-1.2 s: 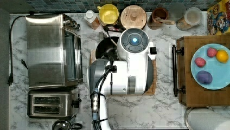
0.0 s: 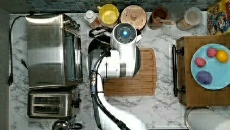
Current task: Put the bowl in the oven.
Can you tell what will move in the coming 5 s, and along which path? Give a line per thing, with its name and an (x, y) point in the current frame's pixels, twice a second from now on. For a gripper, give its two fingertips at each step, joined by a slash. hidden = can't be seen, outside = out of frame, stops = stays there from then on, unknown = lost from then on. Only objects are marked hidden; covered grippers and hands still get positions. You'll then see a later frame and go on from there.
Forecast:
black bowl: (103, 50) (95, 50) (87, 51) hidden hidden hidden hidden hidden hidden hidden hidden
gripper: (119, 53)/(116, 53) (113, 51)/(109, 51) (107, 53)/(104, 53) (95, 54)/(92, 55) (85, 55)/(82, 56) (82, 55)/(79, 55) (80, 55)/(77, 55) (75, 54)/(72, 54) (76, 55)/(74, 55) (80, 56)/(71, 54) (78, 57)/(69, 55)

